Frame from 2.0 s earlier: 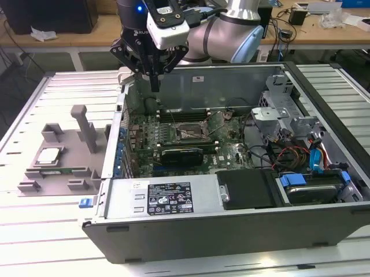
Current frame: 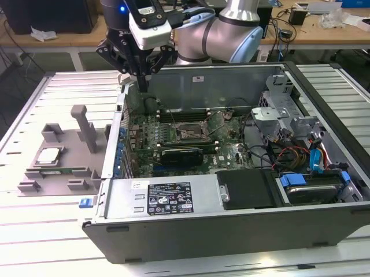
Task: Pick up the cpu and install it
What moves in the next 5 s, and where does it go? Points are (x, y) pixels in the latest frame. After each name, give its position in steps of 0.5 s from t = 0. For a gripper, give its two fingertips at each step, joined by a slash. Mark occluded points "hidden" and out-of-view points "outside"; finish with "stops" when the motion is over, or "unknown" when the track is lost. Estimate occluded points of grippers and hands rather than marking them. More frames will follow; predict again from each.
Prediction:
gripper: (146, 90)/(146, 90) (142, 90)/(142, 90) (138, 90)/(137, 90) (134, 90)/(133, 90) (128, 90)/(127, 90) (123, 91)/(123, 91) (118, 91)/(118, 91) (113, 91)/(113, 91) (109, 91)/(108, 91) (103, 91)/(103, 91) (97, 91)/(97, 91)

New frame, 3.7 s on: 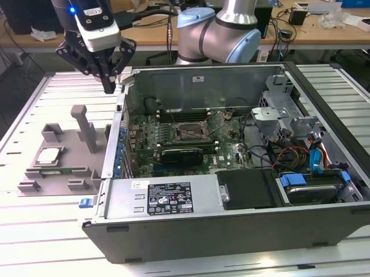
gripper: (111, 91)/(111, 91) (106, 91)/(106, 91) (101, 91)/(101, 91) (94, 91)/(94, 91) (87, 91)/(87, 91) (78, 91)/(77, 91) (69, 92)/(68, 92) (64, 92)/(64, 92) (58, 94)/(58, 94) (54, 97)/(54, 97) (50, 99)/(50, 99)

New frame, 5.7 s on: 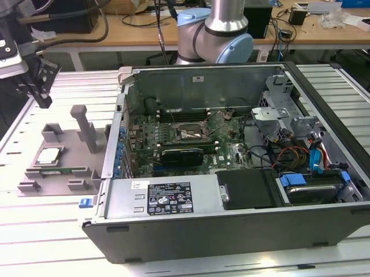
gripper: (46, 104)/(46, 104) (45, 106)/(45, 106) (45, 110)/(45, 110) (45, 113)/(45, 113) (45, 114)/(45, 114) (45, 114)/(45, 114) (45, 114)/(45, 114) (46, 116)/(46, 116) (46, 117)/(46, 117) (47, 119)/(47, 119) (47, 122)/(47, 122)

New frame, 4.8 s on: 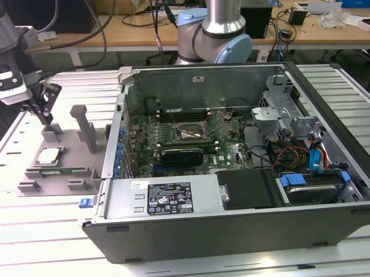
gripper: (48, 121)/(47, 121) (46, 124)/(46, 124) (46, 126)/(46, 126) (44, 128)/(44, 128) (43, 132)/(42, 132) (43, 135)/(43, 135) (43, 139)/(43, 139) (44, 143)/(44, 143) (45, 147)/(45, 147) (45, 149)/(45, 149) (45, 151)/(45, 151)

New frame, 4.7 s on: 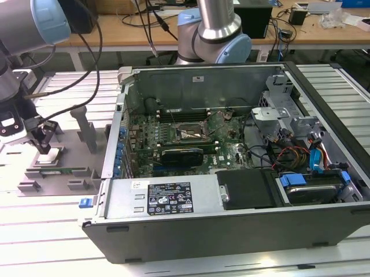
gripper: (45, 150)/(45, 150) (46, 152)/(45, 152) (46, 153)/(46, 153) (46, 153)/(46, 153) (49, 153)/(42, 153) (54, 152)/(37, 152) (57, 152)/(34, 152) (59, 154)/(36, 154) stops

